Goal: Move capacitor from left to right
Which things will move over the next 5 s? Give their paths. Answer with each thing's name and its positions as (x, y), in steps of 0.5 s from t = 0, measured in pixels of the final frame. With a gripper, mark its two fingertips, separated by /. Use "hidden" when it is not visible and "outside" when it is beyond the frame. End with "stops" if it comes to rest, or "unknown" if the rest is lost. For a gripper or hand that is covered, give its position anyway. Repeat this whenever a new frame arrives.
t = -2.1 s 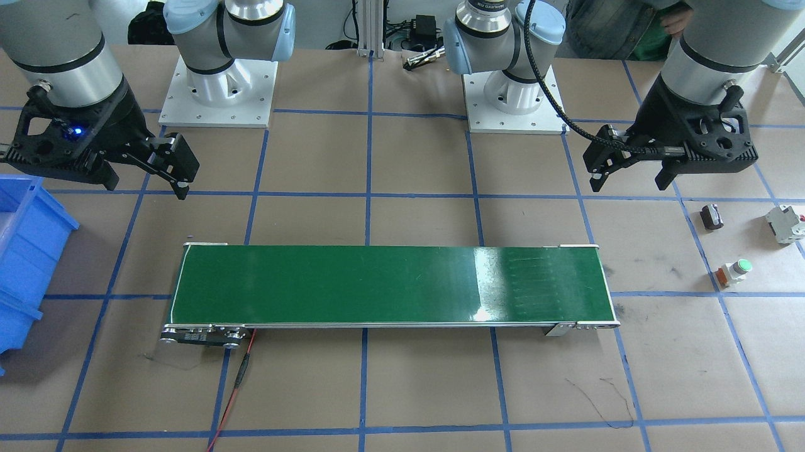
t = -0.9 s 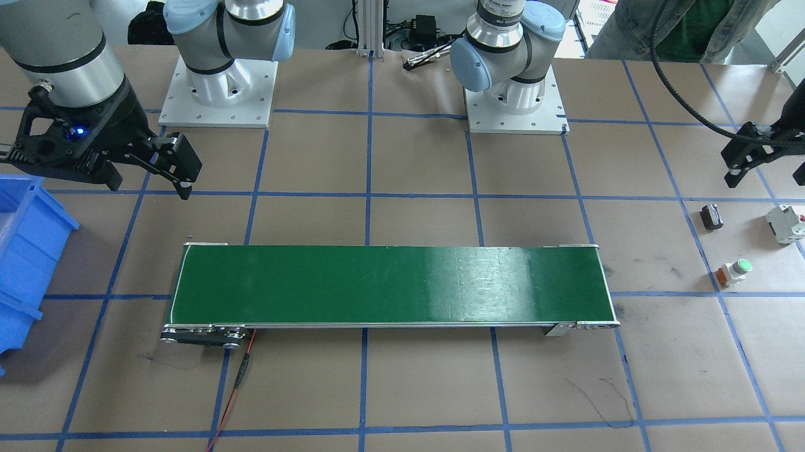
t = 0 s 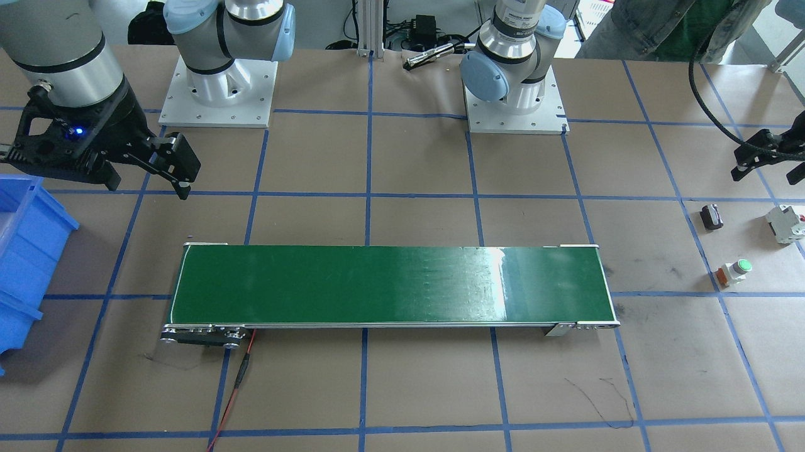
robot's left gripper: (787, 181)/(736, 178) (769, 188)/(724, 185) (768, 197)/(727, 195) (754, 212)/(714, 211) (746, 214)/(709, 213) (730, 217)/(696, 215) (732, 218)/(698, 216) (731, 214)/(699, 212) (724, 212)/(699, 210) (717, 211)/(702, 210) (720, 206)/(707, 205)
robot's right gripper: (184, 194)/(120, 186) (184, 194)/(120, 186) (184, 194)/(120, 186) (183, 194)/(119, 185) (184, 191)/(120, 182) (184, 190)/(120, 183) (183, 192)/(118, 185) (182, 194)/(118, 186) (183, 195)/(118, 186) (185, 195)/(121, 186) (199, 197)/(138, 189)

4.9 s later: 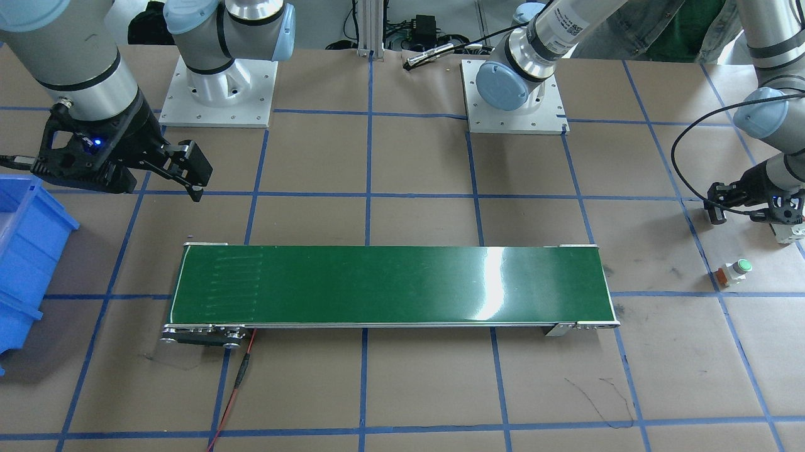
black cylindrical capacitor: (716, 212) (717, 214) (718, 216) (687, 233) (628, 261) (588, 267) (557, 272) (549, 275) (529, 276) (508, 276) (487, 276)
robot's left gripper: (719, 207)/(706, 206) (738, 198)/(723, 198) (728, 201)/(712, 201) (702, 221)/(684, 222) (633, 250)/(615, 252) (586, 261)/(568, 262) (559, 262)/(543, 263) (554, 267)/(538, 267) (570, 265)/(528, 266) (602, 263)/(552, 265) (668, 240)/(613, 246)
robot's right gripper: (197, 197)/(136, 188) (205, 200)/(146, 194) (205, 203)/(145, 197) (205, 203)/(145, 197) (204, 203)/(144, 197) (204, 204)/(144, 197) (204, 204)/(144, 198) (205, 206)/(145, 199) (205, 207)/(145, 200) (205, 213)/(145, 207) (208, 222)/(148, 217)

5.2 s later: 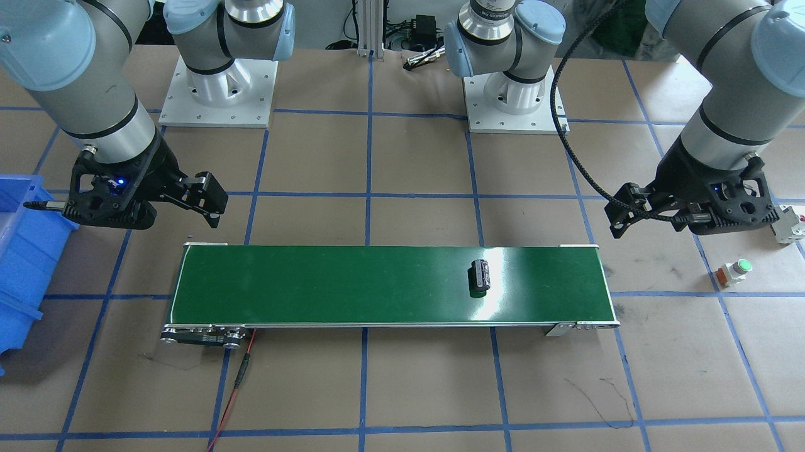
black cylindrical capacitor: (479, 276) (459, 275) (439, 275) (417, 275) (395, 275) (374, 275) (352, 275) (331, 275) (309, 275) (286, 276) (262, 271)
robot's left gripper: (671, 228)/(616, 235) (658, 202)/(602, 207) (638, 193)/(581, 196) (621, 189)/(563, 189) (594, 191)/(537, 191) (573, 192)/(518, 190) (573, 192)/(519, 189) (574, 194)/(519, 192) stops
robot's right gripper: (213, 222)/(156, 218) (230, 233)/(177, 230) (258, 246)/(205, 247) (270, 256)/(217, 257) (284, 264)/(233, 266) (294, 266)/(245, 269) (297, 264)/(249, 267) (297, 264)/(250, 266) (299, 264)/(253, 266) (303, 271)/(257, 273) (303, 278)/(261, 280)

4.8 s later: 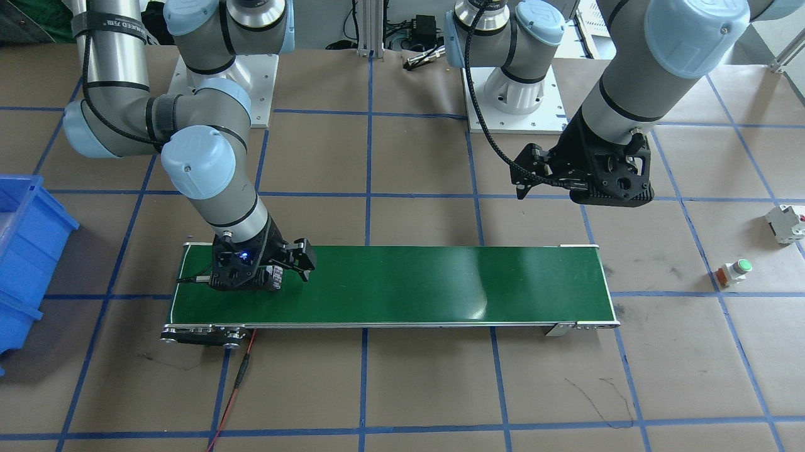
black cylindrical capacitor: (272, 276) (243, 261) (215, 245) (195, 234) hidden hidden hidden hidden hidden hidden hidden
robot's right gripper: (304, 276)/(261, 278) (292, 279)/(269, 280) (270, 257)/(252, 257) (154, 234)/(131, 232) outside outside outside outside outside outside (25, 207)/outside

